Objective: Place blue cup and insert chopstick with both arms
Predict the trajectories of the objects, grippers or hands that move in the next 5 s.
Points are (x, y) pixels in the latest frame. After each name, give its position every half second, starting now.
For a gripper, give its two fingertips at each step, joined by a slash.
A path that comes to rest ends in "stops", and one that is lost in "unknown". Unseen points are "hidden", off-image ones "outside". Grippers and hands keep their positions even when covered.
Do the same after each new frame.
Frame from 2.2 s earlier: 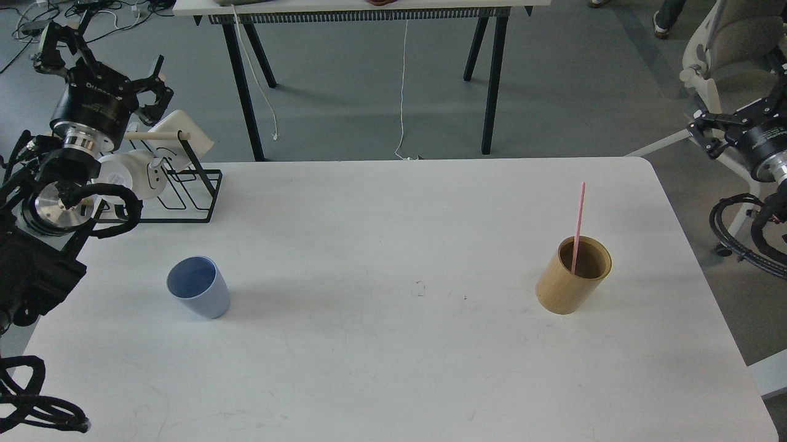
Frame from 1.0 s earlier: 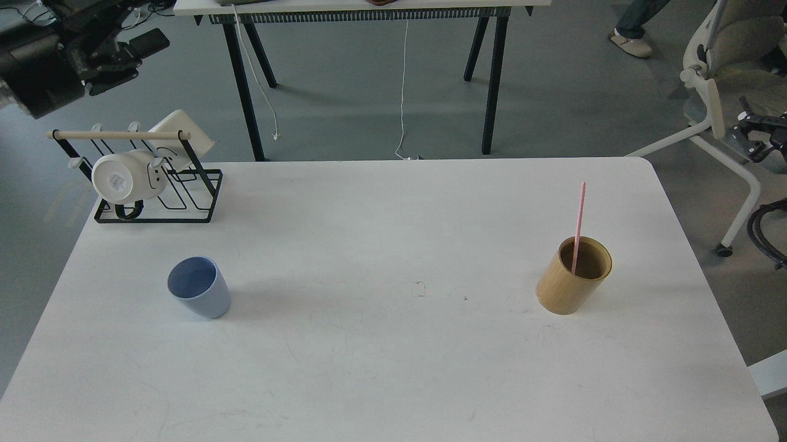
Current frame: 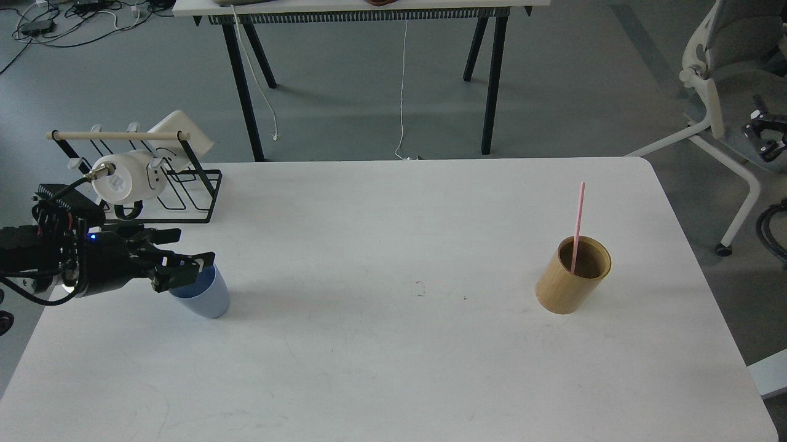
blue cup: (198, 287) (198, 287) (229, 277) (320, 257) (423, 278) (446, 312) (438, 315) stops
robot's left gripper: (208, 254)/(177, 233) (192, 267)/(182, 260) (197, 259)/(197, 258) (313, 201)/(312, 200) (426, 261)/(425, 259) (436, 286)/(435, 283) (435, 281)/(430, 270) (449, 148)/(412, 116) outside/(295, 10) outside outside/(180, 9)
robot's right gripper: outside/(762, 96) outside/(769, 92) outside/(770, 91) outside outside outside outside outside outside/(773, 30) (682, 47)/(699, 83) (601, 187)/(633, 184)

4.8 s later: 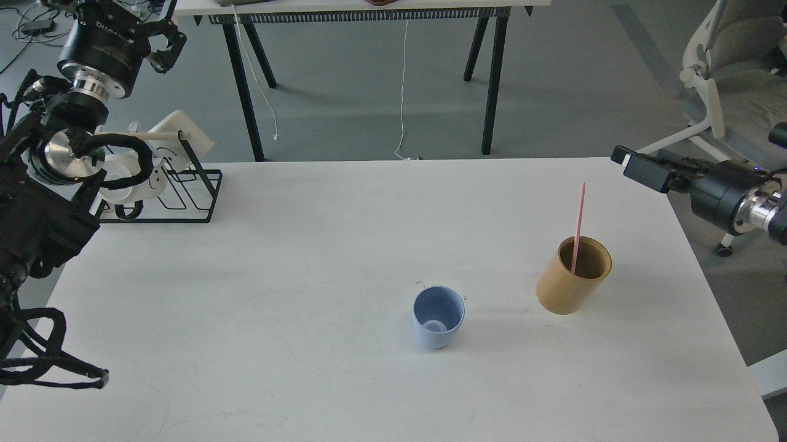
pink chopstick: (577, 241) (577, 241) (577, 241) (582, 233) (598, 185) (478, 177) (450, 221) (449, 258) (447, 270) (446, 279) (445, 281)
robot's left gripper: outside/(179, 4) outside/(180, 13) outside/(182, 13) outside/(179, 11) outside/(166, 8) outside/(168, 6) outside/(168, 7) outside/(164, 4) outside/(160, 3) outside/(163, 3) outside/(190, 9)
robot's right gripper: (622, 142)/(657, 147) (584, 209)/(610, 204) (566, 218)/(581, 213) (572, 215)/(573, 215) (610, 143)/(612, 143) (488, 126)/(489, 126) (443, 194)/(444, 193) (441, 227)/(451, 222) (440, 195)/(475, 181) outside/(562, 30) outside/(639, 17)

